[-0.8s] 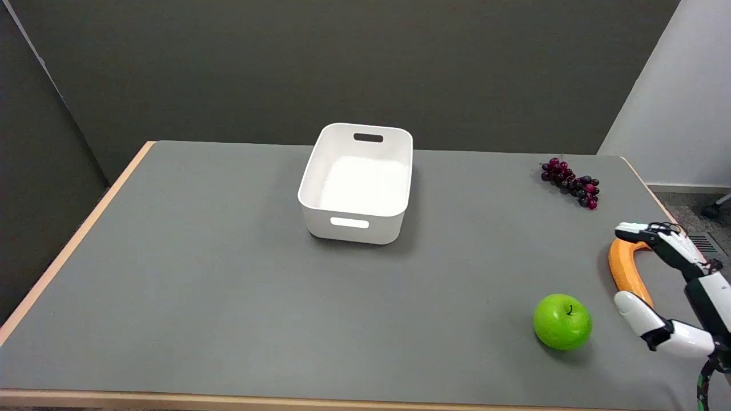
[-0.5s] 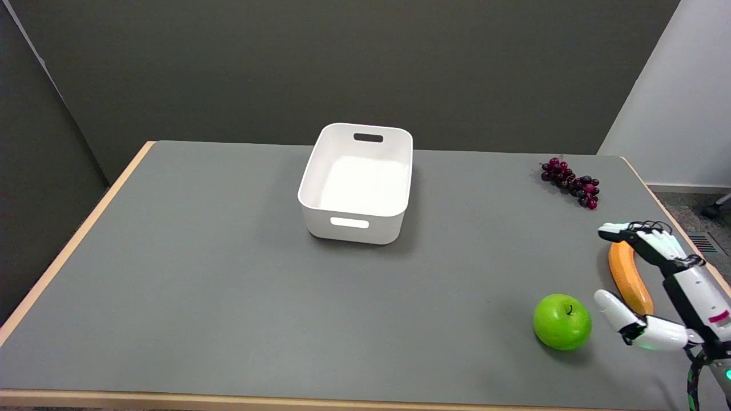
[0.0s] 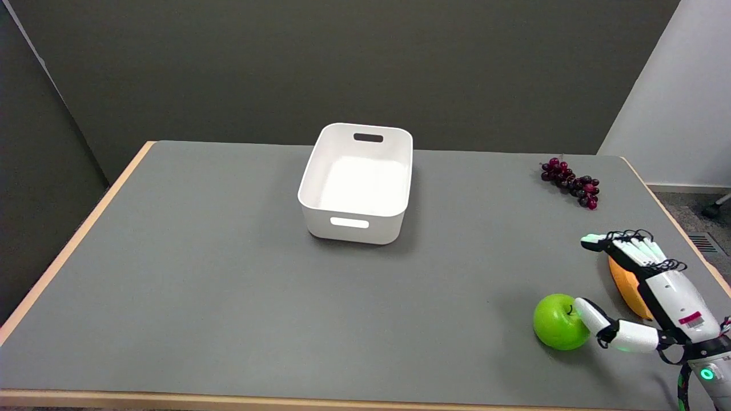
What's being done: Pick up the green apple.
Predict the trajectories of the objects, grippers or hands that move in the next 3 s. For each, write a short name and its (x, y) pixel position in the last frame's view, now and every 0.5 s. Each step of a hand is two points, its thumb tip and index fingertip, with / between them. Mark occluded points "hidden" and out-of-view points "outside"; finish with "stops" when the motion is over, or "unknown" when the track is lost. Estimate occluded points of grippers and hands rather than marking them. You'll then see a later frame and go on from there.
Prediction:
green apple: (562, 322) (562, 322) (562, 322) (562, 322) (563, 325) (567, 317) (562, 280)
white five-fingered robot hand: (577, 301)/(583, 241) (560, 322)/(561, 258) (541, 333)/(540, 269) (532, 339)/(532, 276) (525, 345)/(536, 292) (523, 331)/(540, 292) (517, 290)/(539, 251)

